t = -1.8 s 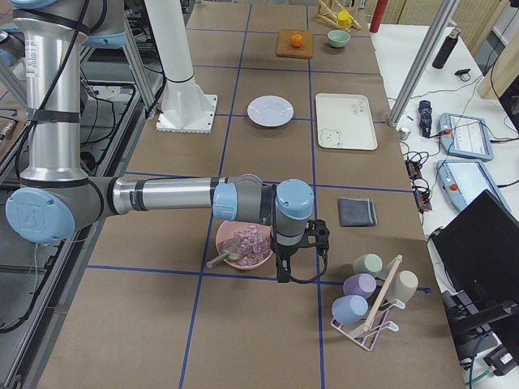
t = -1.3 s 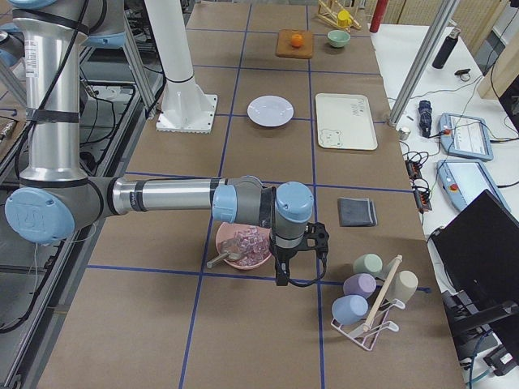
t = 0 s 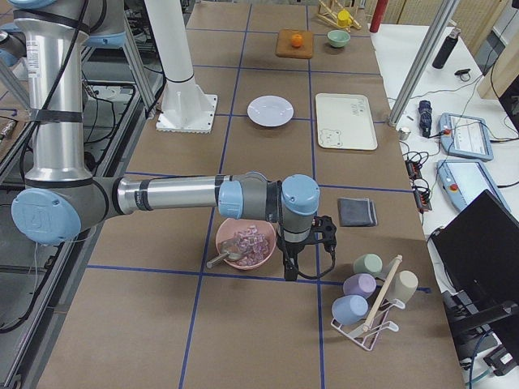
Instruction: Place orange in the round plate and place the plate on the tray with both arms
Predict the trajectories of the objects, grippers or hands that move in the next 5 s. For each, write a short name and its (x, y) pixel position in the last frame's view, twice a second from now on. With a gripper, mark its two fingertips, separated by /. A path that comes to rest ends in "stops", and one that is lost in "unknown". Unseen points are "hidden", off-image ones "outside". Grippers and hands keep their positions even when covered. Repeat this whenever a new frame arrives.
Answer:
orange: (297, 41) (297, 41) (297, 41) (297, 41) (297, 41) (297, 41) (297, 41) (297, 41) (299, 40) (301, 49) (302, 64)
robot's left gripper: outside/(299, 6) (301, 16)/(300, 24) (298, 29)/(297, 37) (298, 35)/(297, 43) (297, 37)/(296, 45) (298, 37)/(297, 45) (298, 39)/(297, 47) (298, 39)/(297, 47) (299, 40)/(298, 46) (310, 41)/(311, 47) (304, 64)/(306, 70)
robot's right gripper: (286, 247)/(289, 276) (287, 249)/(290, 278) (289, 247)/(291, 276) (289, 244)/(291, 273) (289, 244)/(291, 273) (288, 243)/(291, 271) (288, 242)/(291, 271) (288, 242)/(291, 270) (289, 239)/(290, 268) (289, 232)/(290, 261) (288, 232)/(289, 261)

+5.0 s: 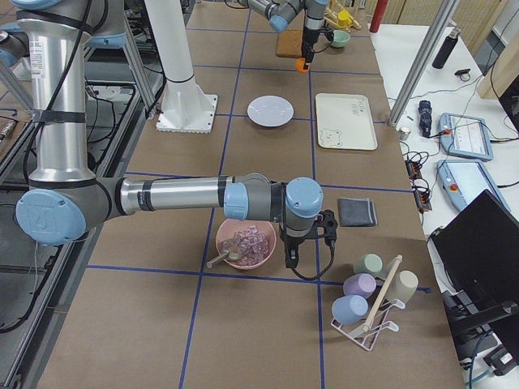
orange: (302, 65) (287, 83) (272, 101) (272, 103) (271, 105) stops
robot's left gripper: (303, 65)/(305, 71) (282, 86)/(285, 93) (274, 101)/(276, 109) (274, 106)/(276, 114) (273, 104)/(275, 112) (274, 95)/(276, 103) (290, 72)/(293, 80) (311, 45)/(313, 54) (319, 27)/(320, 36) stops
robot's right gripper: (288, 232)/(289, 261) (289, 235)/(290, 264) (289, 235)/(290, 263) (289, 234)/(291, 262) (290, 233)/(291, 261) (291, 231)/(292, 259) (297, 208)/(300, 235) (306, 164)/(306, 187) (300, 134)/(296, 154) (293, 123)/(290, 143) (280, 115)/(277, 134)

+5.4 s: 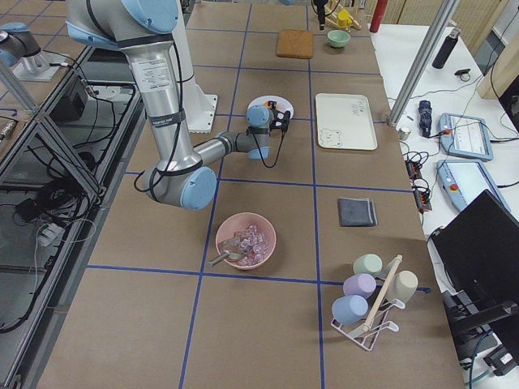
orange: (271, 108) (271, 108) (271, 108) (271, 108) (271, 107) (271, 105) (272, 103) (273, 100) (290, 96) (307, 91) (329, 91)
round white plate: (270, 111) (270, 111) (270, 111) (270, 111) (270, 110) (271, 109) (271, 106) (272, 104) (287, 98) (302, 93) (324, 93)
robot's right gripper: (275, 110)/(271, 129) (274, 111)/(270, 129) (274, 110)/(271, 128) (274, 110)/(271, 128) (275, 109)/(271, 127) (275, 107)/(271, 125) (276, 108)/(273, 119) (276, 110)/(275, 112) (278, 102)/(277, 104) (292, 98)/(292, 100) (322, 96)/(322, 97)

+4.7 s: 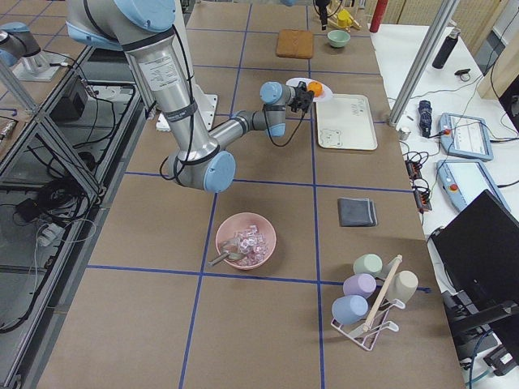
orange: (315, 89) (343, 93) (352, 104) (352, 107) (352, 110) stops
round white plate: (309, 91) (337, 94) (345, 105) (345, 108) (345, 111) (345, 114) stops
robot's left gripper: (321, 23)/(323, 32) (321, 23)/(323, 33) (322, 23)/(324, 33) (324, 23)/(326, 33) (324, 23)/(326, 33) (324, 23)/(326, 33) (323, 23)/(325, 33) (319, 20)/(320, 31) (309, 4)/(308, 12) outside outside
robot's right gripper: (306, 98)/(305, 100) (335, 98)/(334, 99) (344, 110)/(343, 112) (344, 113)/(343, 114) (344, 114)/(342, 119) (336, 128)/(330, 145) (332, 143)/(328, 161) (322, 174)/(323, 195) (302, 217)/(309, 242) (288, 244)/(294, 273) (290, 248)/(297, 277)

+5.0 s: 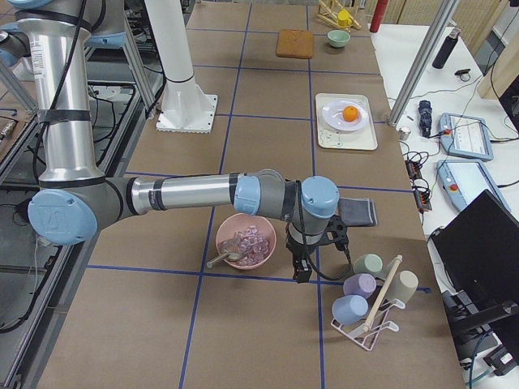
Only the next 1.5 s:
robot's right gripper: (290, 248)/(297, 277) (285, 256)/(290, 287) stops

